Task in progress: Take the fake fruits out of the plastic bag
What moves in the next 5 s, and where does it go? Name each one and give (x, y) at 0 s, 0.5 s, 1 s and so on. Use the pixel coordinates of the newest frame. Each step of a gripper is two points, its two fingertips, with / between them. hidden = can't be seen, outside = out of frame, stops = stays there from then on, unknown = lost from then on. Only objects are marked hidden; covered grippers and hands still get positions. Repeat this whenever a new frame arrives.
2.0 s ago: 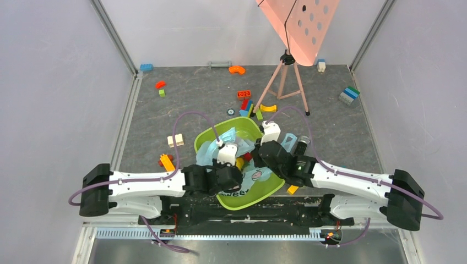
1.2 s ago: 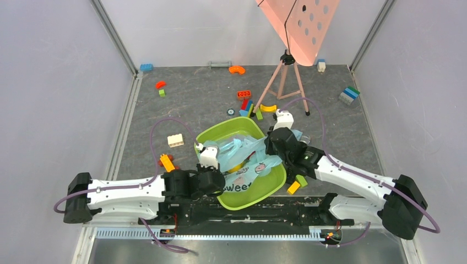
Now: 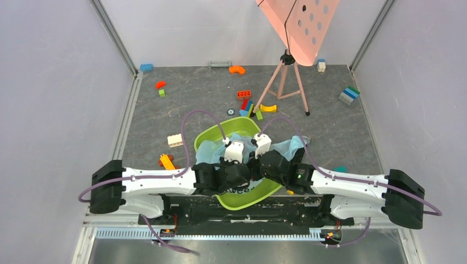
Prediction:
light blue plastic bag: (246, 158) (243, 160) (239, 162) (238, 160) (243, 160) (241, 158) (237, 155) (233, 151) (230, 150) (237, 151) (238, 153)
robot's left gripper: (238, 171)/(238, 171) (231, 155)/(231, 155) (218, 136)/(218, 136) (225, 137)/(225, 137) (239, 157)/(239, 157) (244, 165)/(244, 165) (231, 169)/(231, 169) (226, 172)/(226, 172) (224, 172)/(224, 172) (225, 157)/(233, 158) (219, 160)/(224, 161)
robot's right gripper: (243, 167)/(243, 167) (250, 174)/(250, 174) (250, 175)/(251, 175) (240, 165)/(240, 165) (244, 156)/(244, 156) (243, 161)/(243, 161) (241, 148)/(241, 148) (236, 123)/(236, 123) (235, 116)/(236, 115) (232, 135)/(239, 131) (232, 147)/(238, 142)

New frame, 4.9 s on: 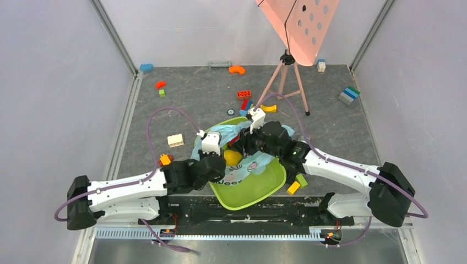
light blue plastic bag: (238, 153) (239, 153) (241, 153) (241, 153) (238, 150) (235, 143) (246, 125) (266, 113) (266, 117) (275, 120) (271, 128)
green plastic tub: (240, 163) (240, 163) (240, 163) (240, 163) (240, 163) (240, 163) (240, 163) (240, 163) (242, 162) (229, 143) (215, 124)
yellow fake fruit: (233, 158) (233, 158) (234, 158) (234, 158) (234, 158) (235, 158) (235, 147) hidden hidden hidden hidden
robot's left gripper: (220, 160)/(225, 160) (217, 160)/(223, 161) (221, 145)/(230, 146) (220, 149)/(229, 151) (220, 151)/(228, 152) (208, 149)/(218, 151) (190, 154)/(205, 153) (190, 168)/(208, 163) (206, 168)/(209, 166) (196, 150)/(197, 149) (186, 135)/(186, 135)
robot's right gripper: (232, 145)/(238, 140) (231, 151)/(238, 145) (223, 135)/(236, 123) (243, 149)/(251, 125) (243, 137)/(245, 115) (237, 111)/(237, 111) (247, 73)/(247, 73) (266, 63)/(266, 63) (275, 64)/(275, 64) (281, 66)/(281, 66) (277, 75)/(277, 75)

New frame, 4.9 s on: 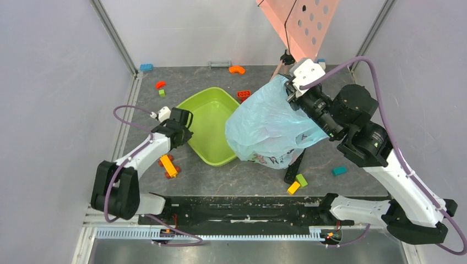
light blue plastic bag: (274, 125) (263, 137) (260, 147) (257, 146) (258, 144) (258, 144) (259, 145) (260, 146) (260, 147) (258, 148) (255, 152)
green plastic tub: (216, 126) (211, 116) (207, 112) (204, 112) stops
red fake fruit: hidden hidden (266, 137) (264, 145) (266, 142) (266, 142) (267, 142) (267, 142) (264, 144) (256, 145) (253, 148)
robot's left gripper: (186, 137)/(187, 137) (183, 128)/(184, 128) (172, 129)/(183, 118) (171, 118)/(183, 104) (187, 118)/(201, 112) (246, 119)/(246, 119) (273, 133)/(273, 133) (270, 119)/(270, 119) (260, 134)/(260, 134) (238, 152)/(238, 152) (226, 164)/(226, 164)
robot's right gripper: (279, 73)/(279, 73) (263, 92)/(264, 91) (258, 108)/(258, 108) (252, 124)/(267, 108) (267, 114)/(291, 98) (281, 116)/(281, 116) (275, 120)/(275, 120) (273, 127)/(273, 127) (274, 129)/(274, 129) (278, 126)/(279, 126) (286, 125)/(286, 125)

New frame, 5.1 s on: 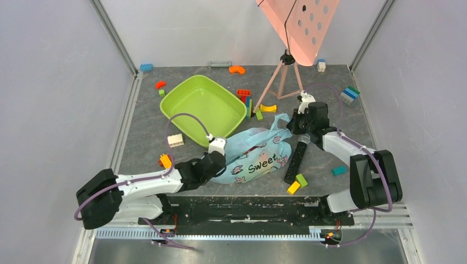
light blue plastic bag: (254, 154) (253, 154) (251, 153) (250, 155) (250, 159) (251, 156) (251, 155) (250, 155) (249, 155) (246, 157) (245, 158)
robot's left gripper: (223, 166)/(223, 166) (225, 165)/(225, 165) (229, 162)/(229, 162) (230, 162)/(230, 162) (229, 162)/(229, 162) (230, 160)/(230, 160) (229, 163)/(229, 163) (229, 164)/(229, 164) (229, 161)/(230, 162) (217, 151)/(229, 152) (229, 154)/(229, 154)
robot's right gripper: (288, 126)/(288, 126) (278, 123)/(278, 123) (255, 148)/(255, 148) (255, 173)/(255, 173) (262, 183)/(262, 183) (248, 168)/(260, 163) (247, 164)/(261, 162) (245, 162)/(253, 162) (246, 160)/(246, 160) (233, 174)/(233, 174) (227, 194)/(227, 193)

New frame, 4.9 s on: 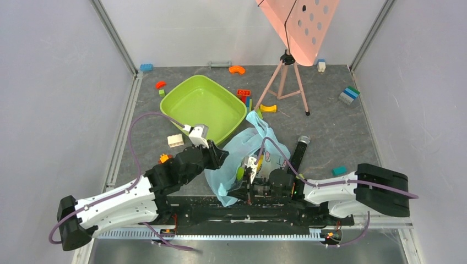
green fake apple: (243, 172) (243, 172) (244, 171) (244, 172) (245, 172) (245, 174) (243, 172) (240, 170) (222, 141) (223, 118) (227, 117)
robot's left gripper: (225, 152)/(228, 152) (234, 165)/(234, 165) (231, 171)/(231, 171) (234, 179)/(234, 179) (233, 182)/(233, 182) (228, 184)/(228, 184) (227, 184)/(227, 184) (224, 184)/(224, 184) stops
robot's right gripper: (226, 193)/(226, 193) (227, 188)/(227, 188) (226, 189)/(232, 180) (234, 183)/(244, 171) (235, 176)/(251, 165) (238, 173)/(255, 164) (238, 172)/(254, 163) (235, 177)/(249, 165) (216, 146)/(230, 134) (215, 121)/(229, 111) (221, 120)/(235, 111)

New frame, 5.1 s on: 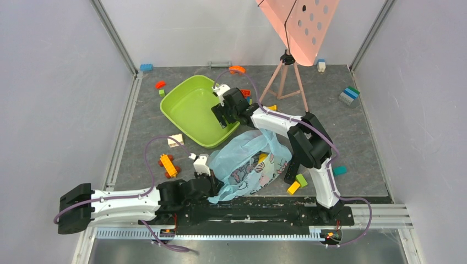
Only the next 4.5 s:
yellow fake fruit: (262, 158) (262, 158) (262, 158) (262, 161) (261, 164) (262, 166) stops
red fake fruit: (250, 141) (250, 141) (250, 141) (252, 140) (255, 140) (257, 139) stops
robot's right gripper: (222, 120)/(235, 111) (221, 121)/(235, 109) (222, 112)/(238, 99) (235, 143)/(241, 135) (261, 164)/(266, 160) (272, 173)/(276, 171) (262, 171)/(280, 164) (258, 166)/(277, 160) (256, 163)/(275, 157) (255, 162)/(270, 157)

